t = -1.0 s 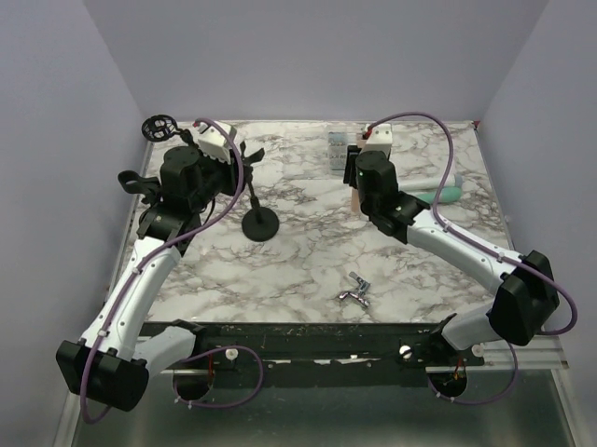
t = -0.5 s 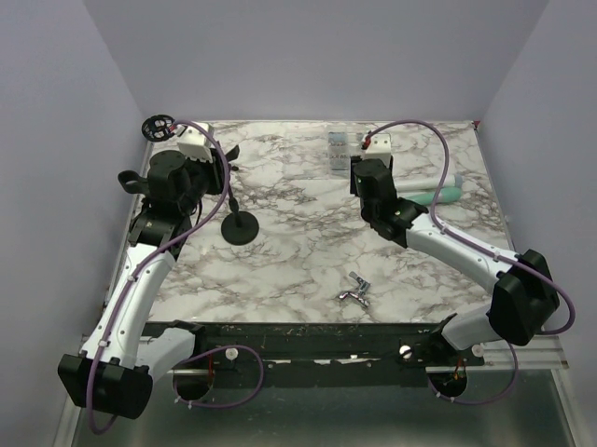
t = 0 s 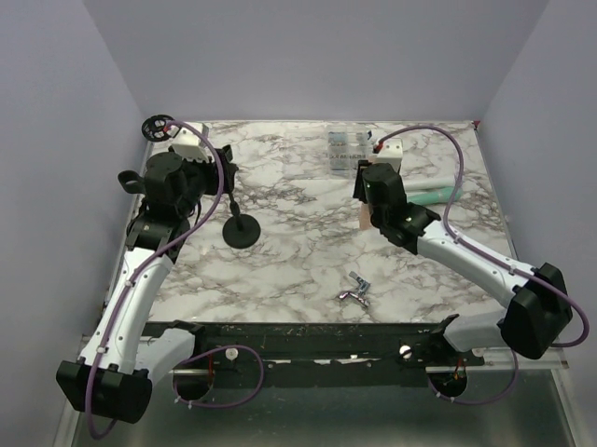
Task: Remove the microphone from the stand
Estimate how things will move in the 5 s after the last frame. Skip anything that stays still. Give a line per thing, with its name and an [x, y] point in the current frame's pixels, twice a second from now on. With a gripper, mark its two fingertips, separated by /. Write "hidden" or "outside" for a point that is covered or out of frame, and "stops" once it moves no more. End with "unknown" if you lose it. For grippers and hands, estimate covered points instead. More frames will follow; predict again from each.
peach microphone: [369, 190] [384, 199] [415, 208] [422, 220] [425, 222] [425, 220] [425, 210] stops
robot's left gripper: [210, 161]/[234, 164] [197, 155]/[229, 160] [196, 128]/[232, 140] [222, 142]/[253, 157] [212, 140]/[246, 154] [209, 140]/[244, 153] [209, 140]/[243, 153] [208, 140]/[243, 153] [199, 143]/[235, 155] [185, 145]/[224, 154] [184, 145]/[223, 153]
robot's right gripper: [362, 176]/[378, 177] [379, 185]/[396, 186] [417, 189]/[428, 198] [429, 216]/[430, 230] [440, 216]/[439, 229] [440, 214]/[439, 229] [441, 209]/[439, 230] [447, 195]/[448, 221] [361, 172]/[375, 189] [248, 177]/[262, 186] [229, 164]/[243, 169]

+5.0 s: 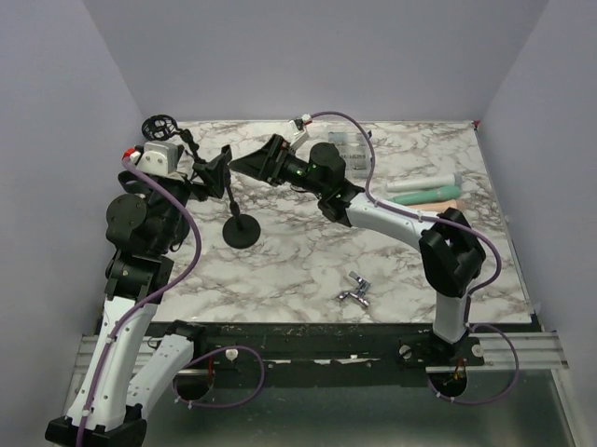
robot's left gripper: [184, 145]/[223, 153] [183, 145]/[222, 153] [183, 145]/[222, 153] [184, 145]/[223, 153] [184, 145]/[223, 153] [185, 145]/[223, 152] [185, 145]/[223, 152] [185, 145]/[223, 152] [186, 145]/[224, 152] [202, 150]/[239, 160] [191, 203]/[224, 222]
robot's right gripper: [230, 165]/[243, 170] [218, 161]/[235, 164] [218, 162]/[235, 164] [222, 166]/[239, 167] [224, 173]/[238, 175] [226, 173]/[241, 176] [229, 186]/[250, 187] [227, 185]/[253, 184] [240, 177]/[271, 173] [369, 195]/[401, 196] [454, 226]/[477, 229]

